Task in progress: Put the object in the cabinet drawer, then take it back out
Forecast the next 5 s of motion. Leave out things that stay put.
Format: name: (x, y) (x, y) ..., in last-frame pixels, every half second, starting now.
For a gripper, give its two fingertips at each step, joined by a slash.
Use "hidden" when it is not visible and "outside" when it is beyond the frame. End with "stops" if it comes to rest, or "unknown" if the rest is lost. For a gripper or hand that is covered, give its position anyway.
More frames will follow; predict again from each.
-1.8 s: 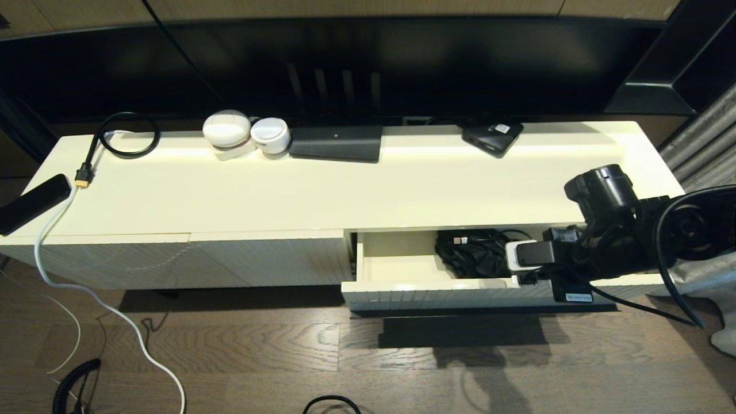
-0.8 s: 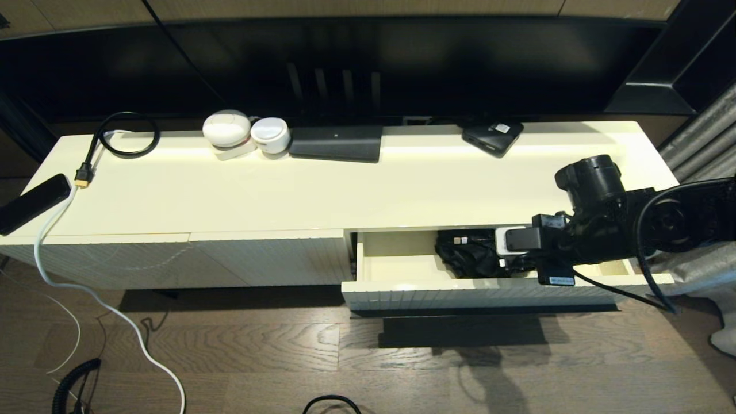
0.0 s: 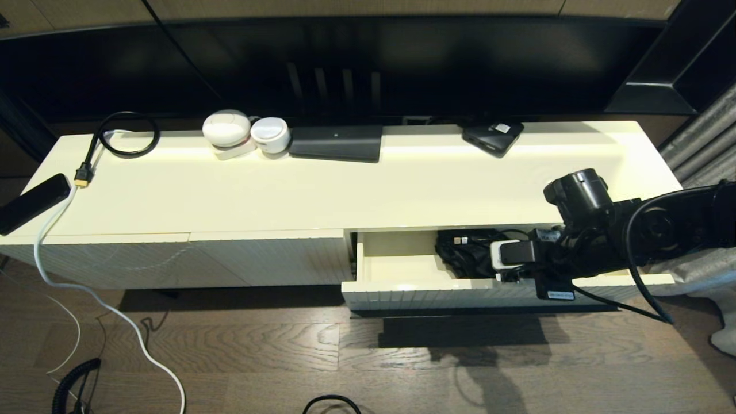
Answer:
cream cabinet drawer: (498, 262) (500, 269) (503, 278) (505, 287) stops
black USB cable: (493, 240) (495, 249) (500, 262) (504, 275) stops
black folded umbrella: (493, 247) (495, 257) (499, 270) (502, 283) stops
robot's right gripper: (519, 275)/(518, 274) (527, 296)/(527, 295) (535, 318)/(535, 316) (546, 339)/(545, 338) (550, 347)/(550, 346) (556, 331)/(556, 330) (572, 310)/(572, 306) (571, 312)/(565, 272) (572, 327)/(559, 274) (568, 329)/(552, 273) (575, 329)/(555, 271)

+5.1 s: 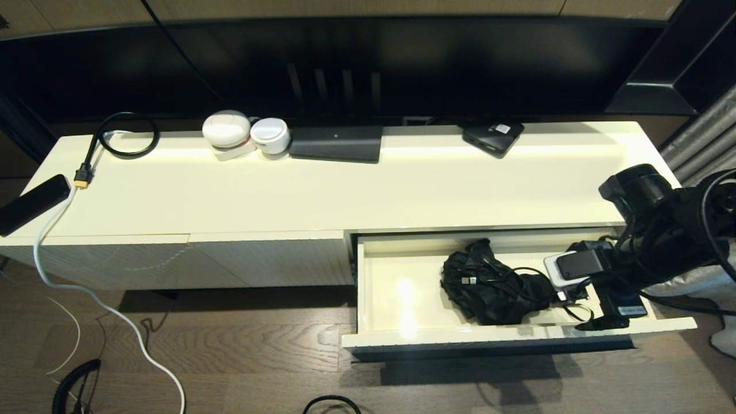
black USB cable: (504, 278) (504, 278) (504, 278) (504, 278) (504, 278) (504, 278) (505, 278) (507, 278) (508, 281) (515, 277) (528, 265)
robot's right gripper: (579, 330)/(557, 271) (585, 324)/(560, 265) (569, 313)/(549, 259) (559, 306)/(543, 254) (552, 304)/(539, 253) (546, 303)/(533, 254) (541, 303)/(530, 254) (538, 305)/(527, 257) (532, 295)/(527, 271) (529, 282)/(529, 280) (543, 269)/(543, 267)

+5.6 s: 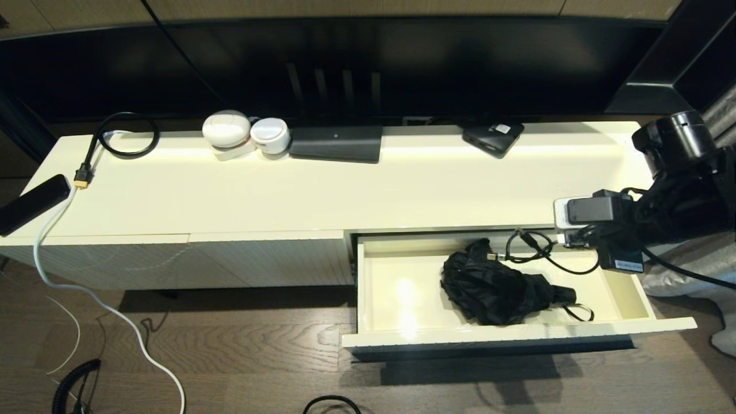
black USB cable: (544, 251) (500, 226) (456, 202) (431, 191) (437, 190) stops
robot's right gripper: (567, 247)/(567, 245) (537, 204)/(538, 201) (486, 183)/(486, 181) (459, 184)/(460, 183) (463, 193)/(465, 185) (468, 194)/(480, 159) (531, 253)/(539, 199) (579, 324)/(571, 260) (577, 333)/(561, 271) (559, 317)/(542, 260) (547, 316)/(532, 261)

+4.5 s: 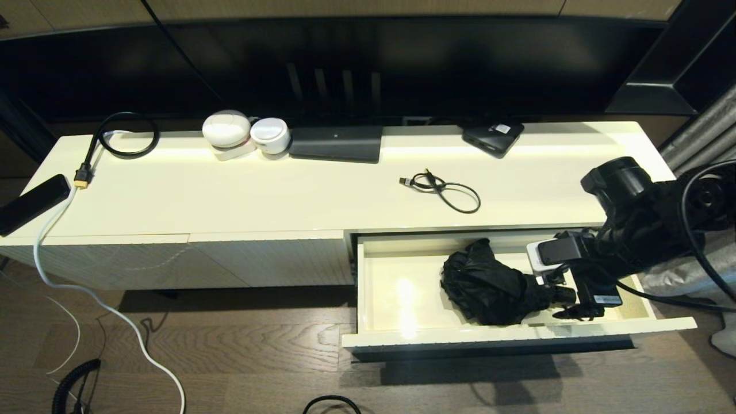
black folded umbrella: (501, 286) (501, 286) (501, 286) (501, 286) (501, 286) (501, 286) (501, 286) (502, 291) (507, 292) (521, 281) (543, 256)
robot's right gripper: (557, 317)/(541, 259) (546, 316)/(532, 261) (544, 315)/(530, 261) (540, 317)/(525, 264) (530, 320)/(516, 268) (523, 320)/(510, 269) (516, 322)/(504, 273) (513, 312)/(507, 288) (514, 303)/(513, 301) (526, 287)/(525, 286) (551, 266)/(550, 265)

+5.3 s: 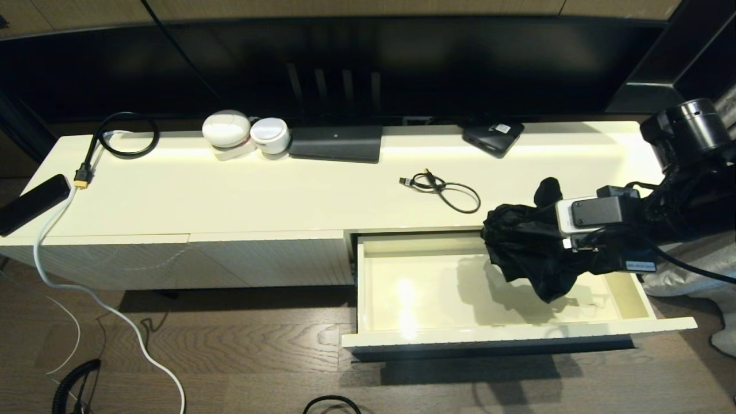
black folded umbrella: (555, 243) (551, 220) (546, 197) (542, 178) stops
robot's right gripper: (573, 244)/(573, 243) (606, 182)/(606, 180) (571, 167)/(571, 165) (558, 184)/(560, 167) (574, 205)/(577, 160) (610, 293)/(607, 240) (607, 332)/(607, 330) (598, 363)/(598, 361) (595, 381)/(595, 379) (589, 385)/(589, 383) (571, 380)/(571, 378)

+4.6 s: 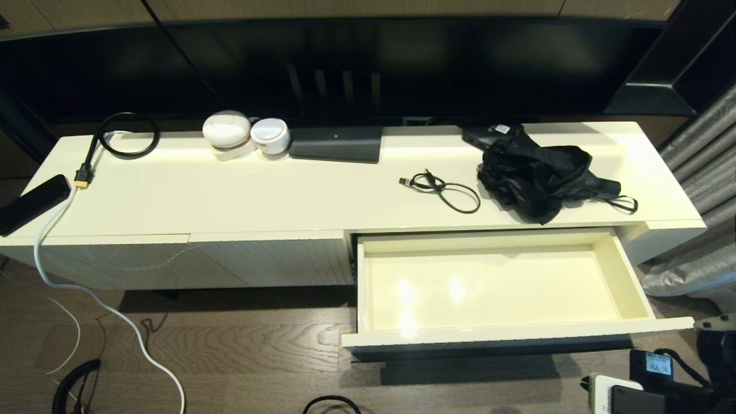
cream cabinet drawer: (506, 290) (506, 290) (506, 290) (505, 287) (504, 283) (502, 277) (500, 271) (498, 264) (496, 257) (494, 251) (493, 247)
robot's right gripper: (586, 385)/(586, 384) (567, 373)/(567, 372) (547, 349)/(547, 348) (537, 343)/(537, 341) (537, 338)/(538, 337) (534, 325)/(534, 324) (529, 310)/(529, 309) (522, 296)/(522, 294) (513, 282)/(513, 281) (507, 272)/(507, 271) (501, 264)/(501, 263)

